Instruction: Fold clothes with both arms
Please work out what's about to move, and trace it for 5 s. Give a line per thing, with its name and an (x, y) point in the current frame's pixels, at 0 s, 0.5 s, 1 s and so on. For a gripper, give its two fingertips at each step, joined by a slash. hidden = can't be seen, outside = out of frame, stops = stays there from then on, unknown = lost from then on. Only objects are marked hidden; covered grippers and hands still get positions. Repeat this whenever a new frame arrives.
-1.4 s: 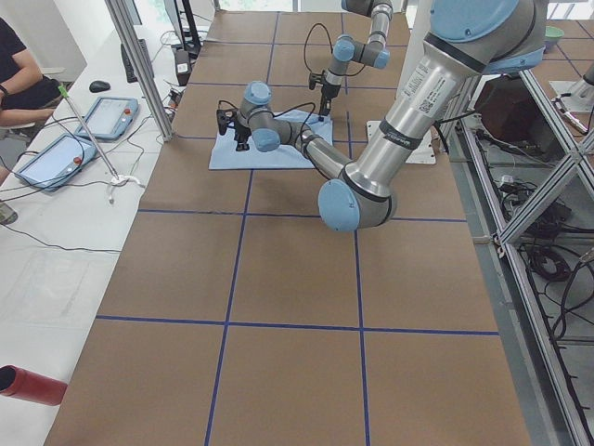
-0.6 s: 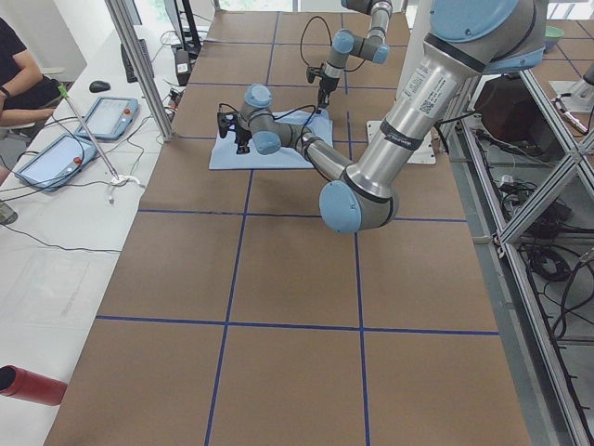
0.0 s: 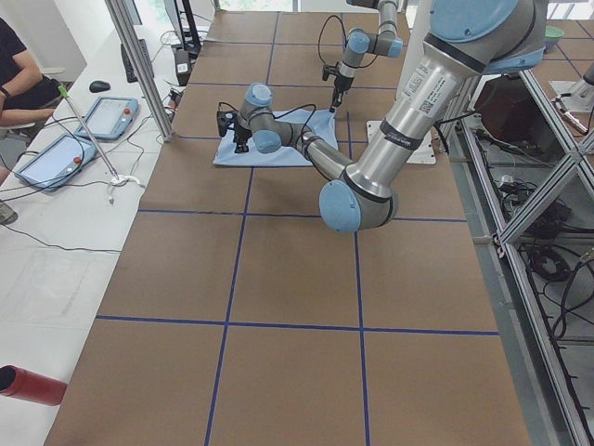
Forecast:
robot's left gripper: (237, 153)/(236, 143) (238, 153)/(237, 143) (241, 144)/(239, 134) (244, 140)/(243, 130) stops

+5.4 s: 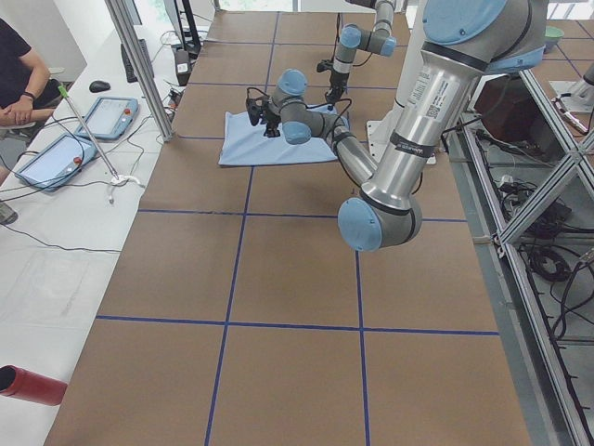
light blue shirt: (282, 137) (283, 135) (284, 134) (285, 134) (287, 133) (293, 132) (298, 130) (296, 129) (289, 129) (284, 129) (279, 130)
robot's left gripper: (264, 135)/(261, 125) (321, 149)/(315, 138) (345, 157)/(339, 146) (352, 156)/(347, 147) (350, 153)/(347, 148) (341, 145)/(341, 145) (350, 142)/(350, 141) (358, 127)/(357, 127) (321, 116)/(321, 116) (285, 122)/(285, 121) (254, 133)/(254, 133)
robot's right gripper: (330, 111)/(331, 110) (332, 107)/(332, 106) (332, 107)/(333, 106) (332, 107)/(333, 106) (332, 106)/(333, 106) (333, 106)/(333, 106) (345, 101)/(345, 101) (350, 94)/(350, 94) (325, 87)/(325, 87) (293, 89)/(293, 88) (275, 99)/(275, 99)

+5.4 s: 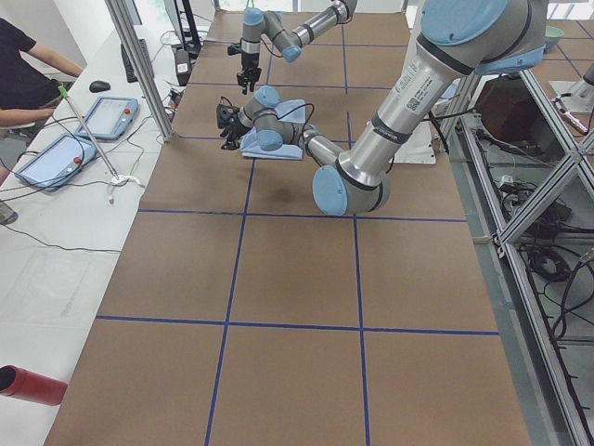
robot's left gripper: (224, 148)/(223, 139) (232, 146)/(232, 125) (231, 148)/(231, 126) (231, 149)/(231, 127) (232, 150)/(232, 129) (217, 176)/(223, 155) (183, 230)/(200, 207) (184, 266)/(201, 238) (187, 288)/(206, 258) (196, 313)/(210, 279) (215, 306)/(227, 273)
robot's right gripper: (247, 96)/(253, 94) (248, 89)/(259, 85) (280, 113)/(281, 112) (265, 117)/(265, 117) (238, 96)/(238, 96) (237, 66)/(237, 66) (252, 32)/(252, 32) (270, 17)/(271, 14) (276, 14)/(278, 7) (283, 12)/(283, 5) (291, 14)/(291, 6)

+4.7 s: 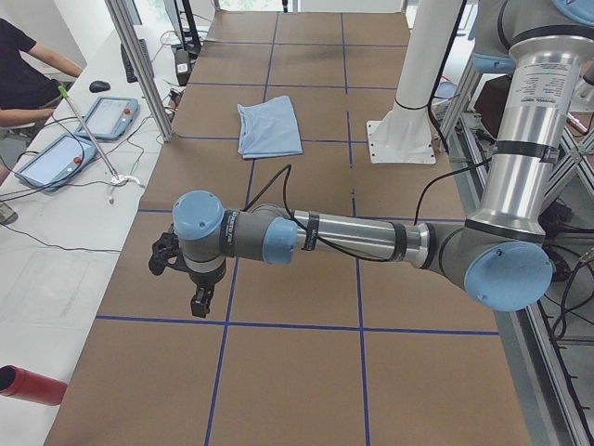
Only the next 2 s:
robot's left gripper: (205, 311)/(216, 277) (223, 308)/(233, 274) (230, 309)/(240, 276) (228, 305)/(239, 272) (227, 304)/(239, 272)

